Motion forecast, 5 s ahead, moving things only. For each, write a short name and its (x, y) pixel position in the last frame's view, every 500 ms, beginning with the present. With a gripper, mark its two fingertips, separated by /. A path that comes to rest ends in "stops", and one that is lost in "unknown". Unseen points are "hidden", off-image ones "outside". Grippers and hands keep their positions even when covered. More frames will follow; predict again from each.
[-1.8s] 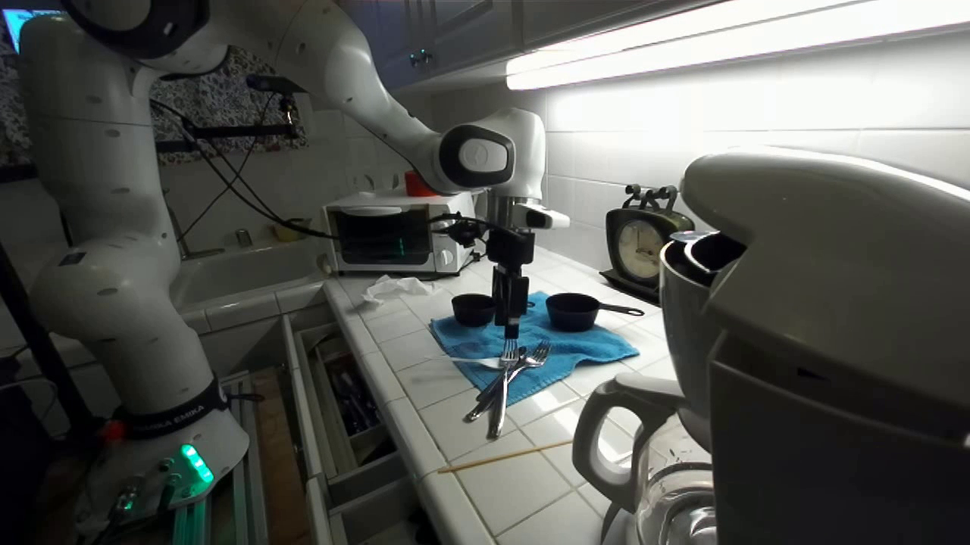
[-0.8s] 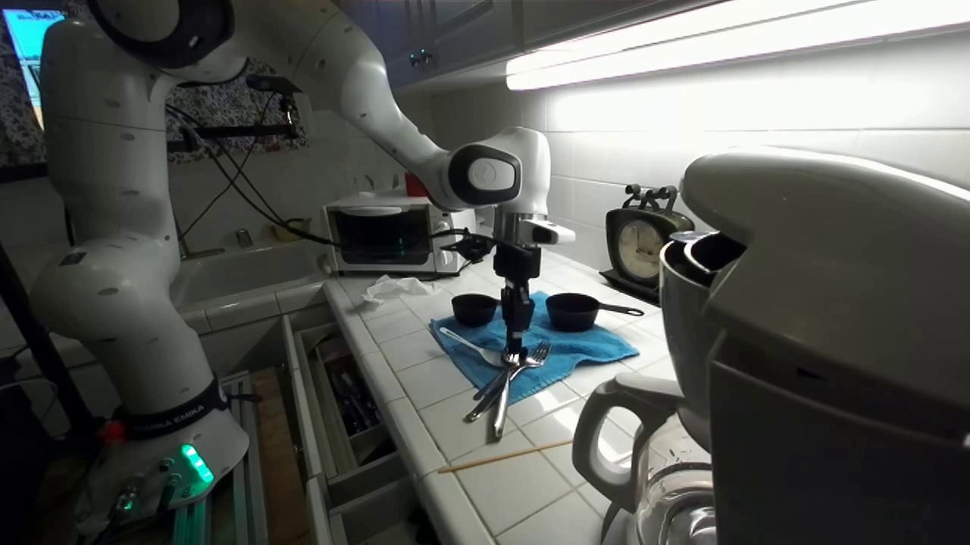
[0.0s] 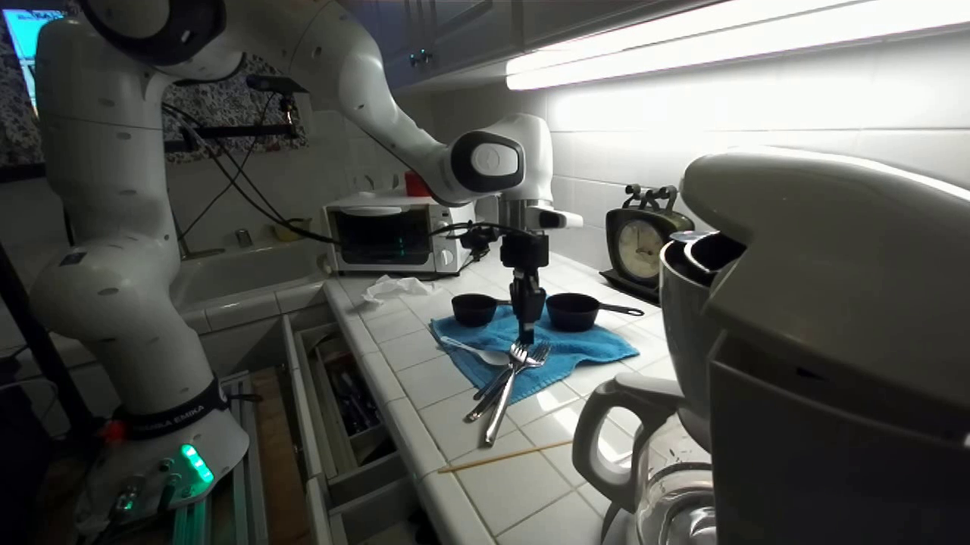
gripper: (528, 344)/(527, 343) (534, 345)/(533, 344) (547, 350)/(546, 349) (553, 354)/(552, 353) (562, 350)/(557, 341) (557, 321)/(555, 308) (514, 319)/(521, 301) (481, 331)/(496, 309) (474, 350)/(491, 323) (472, 357)/(486, 334) (477, 359)/(482, 351)

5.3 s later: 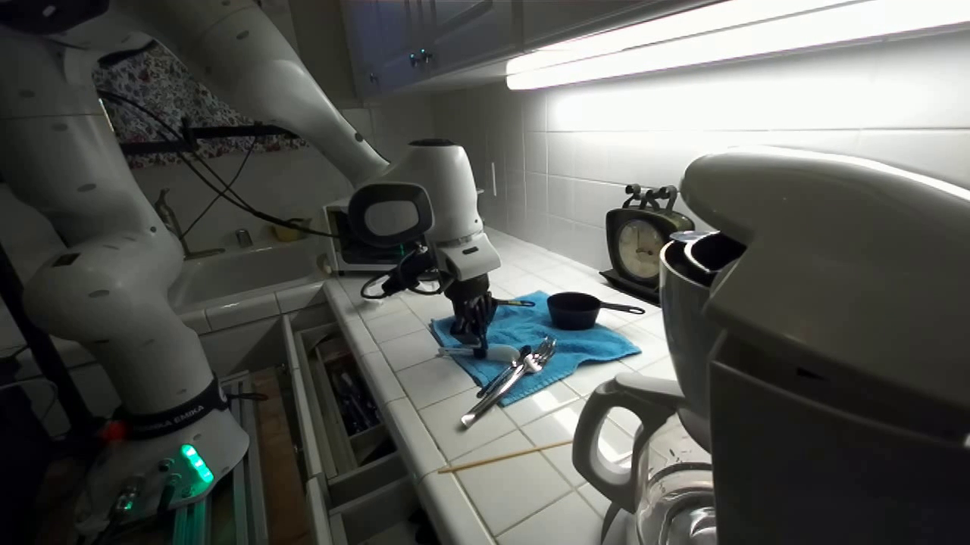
gripper: (481, 356)/(482, 354) (484, 351)/(485, 349) (477, 356)/(477, 354) (486, 349)/(485, 348) (491, 345)/(490, 344) (492, 347)/(491, 346) (492, 351)/(490, 351) (489, 361)/(482, 359) (501, 344)/(481, 336) (494, 316)/(479, 299) (475, 292)/(463, 273)

